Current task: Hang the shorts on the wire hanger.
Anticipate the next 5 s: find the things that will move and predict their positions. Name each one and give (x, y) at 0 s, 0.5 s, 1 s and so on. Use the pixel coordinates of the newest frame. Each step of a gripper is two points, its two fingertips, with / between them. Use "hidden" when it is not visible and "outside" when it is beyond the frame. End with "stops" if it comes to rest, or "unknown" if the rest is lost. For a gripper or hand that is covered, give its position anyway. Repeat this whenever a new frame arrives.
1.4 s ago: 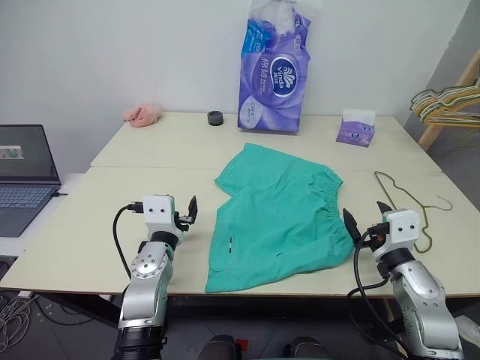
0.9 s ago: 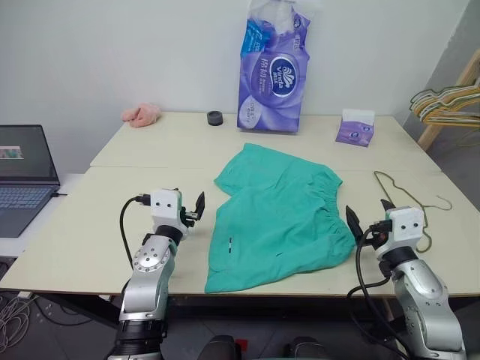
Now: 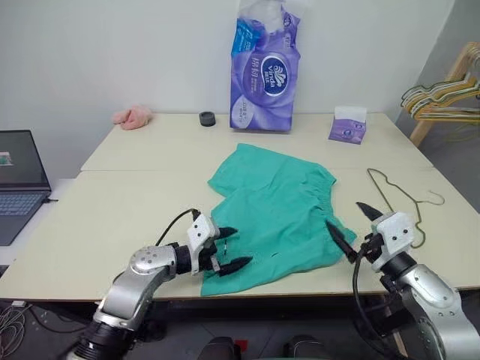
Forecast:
green shorts: (271, 220) (271, 218) (270, 217) (269, 215) (267, 219) (266, 235) (266, 251) stops
olive green wire hanger: (405, 204) (403, 203) (400, 201) (399, 200) (399, 200) (399, 200) (399, 200) (399, 200) (395, 197) stops
left gripper: (238, 230)/(253, 258) (236, 243)/(247, 262) (234, 255)/(242, 267) (230, 260)/(235, 267) (224, 268)/(229, 277) (227, 291)/(228, 304) (231, 305)/(229, 331) (259, 216)/(271, 246) (274, 191)/(288, 224) (276, 189)/(291, 223) (272, 183)/(288, 215)
right gripper: (325, 220)/(356, 202) (327, 234)/(346, 210) (329, 249)/(336, 218) (331, 255)/(329, 227) (327, 245)/(324, 242) (332, 259)/(329, 256) (353, 283)/(341, 258) (373, 216)/(396, 200) (391, 216)/(408, 206) (398, 222)/(404, 218) (401, 224)/(404, 220)

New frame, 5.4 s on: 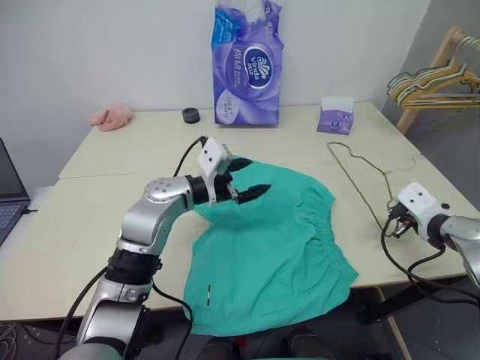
olive green wire hanger: (373, 184) (297, 185) (278, 194) (270, 200) (275, 203) (288, 213) (294, 223) (305, 220) (335, 225) (386, 240) (385, 237)
left gripper: (252, 161)/(271, 185) (226, 161)/(240, 182) (231, 198)/(237, 216) (234, 221)/(237, 232) (238, 228)/(240, 233) (246, 231)/(247, 237) (250, 236)/(251, 242) (258, 212)/(260, 227) (258, 197)/(261, 217) (249, 202)/(252, 220) (251, 204)/(253, 222)
right gripper: (391, 211)/(394, 208) (340, 203)/(338, 199) (320, 205)/(319, 201) (313, 207)/(312, 204) (318, 213)/(322, 196) (322, 240)/(329, 215) (321, 251)/(324, 242) (328, 254)/(330, 249) (349, 266)/(351, 262) (385, 289)/(386, 284) (383, 285)/(384, 281)

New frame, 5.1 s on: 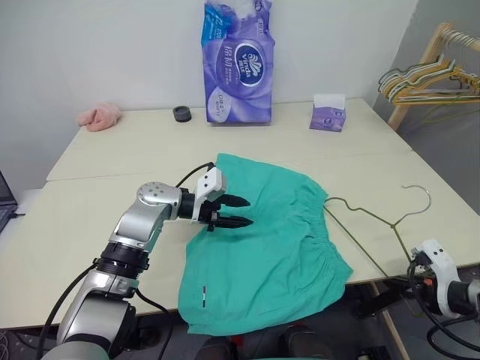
olive green wire hanger: (385, 237) (359, 227) (367, 227) (388, 231) (373, 224) (382, 221) (378, 228) (384, 235) (385, 241) (384, 248) (384, 252)
left gripper: (251, 204)/(253, 222) (246, 198)/(250, 216) (238, 185)/(243, 202) (239, 189)/(245, 206) (241, 190)/(246, 208) (240, 191)/(246, 208) (242, 192)/(246, 209) (246, 192)/(251, 209) (248, 191)/(253, 208) stops
right gripper: (383, 284)/(384, 280) (364, 270)/(365, 266) (378, 271)/(379, 267) (391, 277)/(393, 273) (383, 266)/(385, 263) (393, 265)/(395, 261) (388, 276)/(390, 272) (389, 284)/(391, 280) (389, 291)/(391, 286) (389, 297)/(390, 292) (389, 302)/(390, 297)

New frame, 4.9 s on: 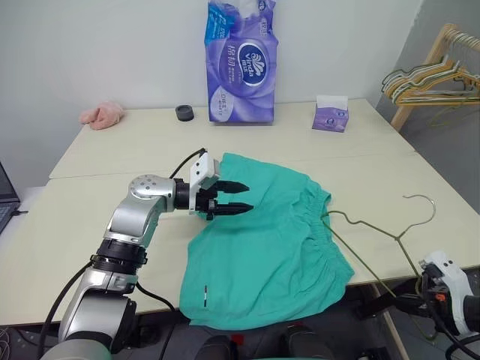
green shorts: (262, 244) (262, 244) (259, 243) (259, 242) (258, 242) (256, 241) (254, 246) (252, 250) stops
olive green wire hanger: (385, 253) (377, 248) (363, 226) (348, 213) (333, 200) (311, 192) (300, 198) (289, 205) stops
left gripper: (250, 189)/(253, 207) (250, 190)/(254, 208) (247, 186)/(251, 204) (242, 170)/(250, 190) (238, 153)/(249, 177) (237, 138)/(248, 167) (239, 162)/(247, 190) (242, 185)/(245, 213) (242, 211)/(245, 217) (243, 217)/(247, 222) (245, 220)/(248, 224)
right gripper: (391, 303)/(392, 299) (380, 296)/(382, 292) (366, 268)/(367, 264) (353, 253)/(355, 249) (341, 238)/(342, 234) (325, 229)/(326, 225) (318, 231)/(319, 227) (311, 234)/(313, 229) (327, 235)/(333, 225) (355, 238)/(368, 219) (353, 256)/(371, 235)

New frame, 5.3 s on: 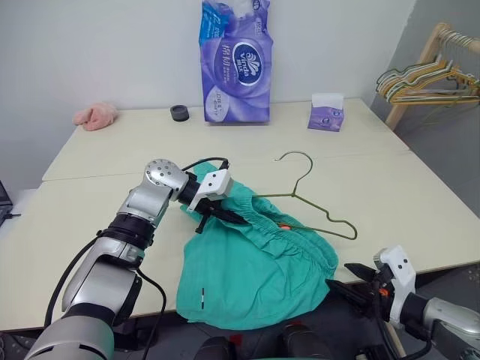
green shorts: (252, 254) (251, 256) (267, 253) (270, 250) (281, 246) (289, 248) (297, 249) stops
olive green wire hanger: (289, 207) (288, 204) (286, 202) (281, 211) (289, 207) (297, 215) (305, 223) (315, 230) (312, 223) (309, 225) (314, 222)
left gripper: (245, 219)/(248, 223) (244, 217)/(247, 221) (239, 217)/(243, 221) (235, 220)/(238, 225) (243, 216)/(246, 220) (250, 224)/(253, 229) (257, 232)/(260, 237) (265, 236)/(269, 240) (265, 229)/(269, 234) (262, 228)/(265, 236) (263, 204)/(264, 227)
right gripper: (325, 281)/(343, 265) (320, 273)/(324, 270) (343, 245)/(347, 241) (348, 249)/(352, 245) (351, 237)/(355, 228) (353, 246)/(361, 226) (355, 256)/(366, 223) (346, 267)/(364, 235) (341, 249)/(347, 240) (338, 253)/(341, 249) (340, 252)/(343, 249)

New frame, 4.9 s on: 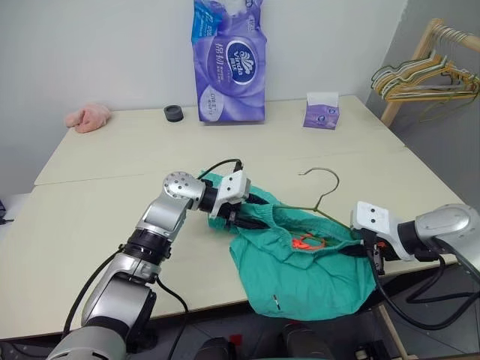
green shorts: (296, 250) (299, 251) (302, 250) (302, 251) (305, 249) (323, 230) (423, 220) (467, 217) (470, 238) (474, 263) (474, 260)
olive green wire hanger: (312, 221) (320, 223) (326, 224) (327, 223) (330, 213) (400, 202) (477, 202) hidden hidden hidden hidden
left gripper: (269, 203)/(270, 227) (239, 206)/(241, 227) (239, 197)/(241, 205) (242, 196)/(247, 205) (242, 184)/(248, 205) (297, 166)/(306, 190) (376, 166)/(387, 199) (426, 159)/(439, 198) (438, 149)/(448, 187) (459, 140)/(465, 179) (467, 137)/(473, 177)
right gripper: (338, 252)/(341, 248) (347, 254)/(350, 250) (354, 257)/(357, 254) (353, 256)/(356, 253) (349, 252)/(353, 248) (377, 251)/(380, 248) (450, 256)/(453, 254) outside outside outside outside

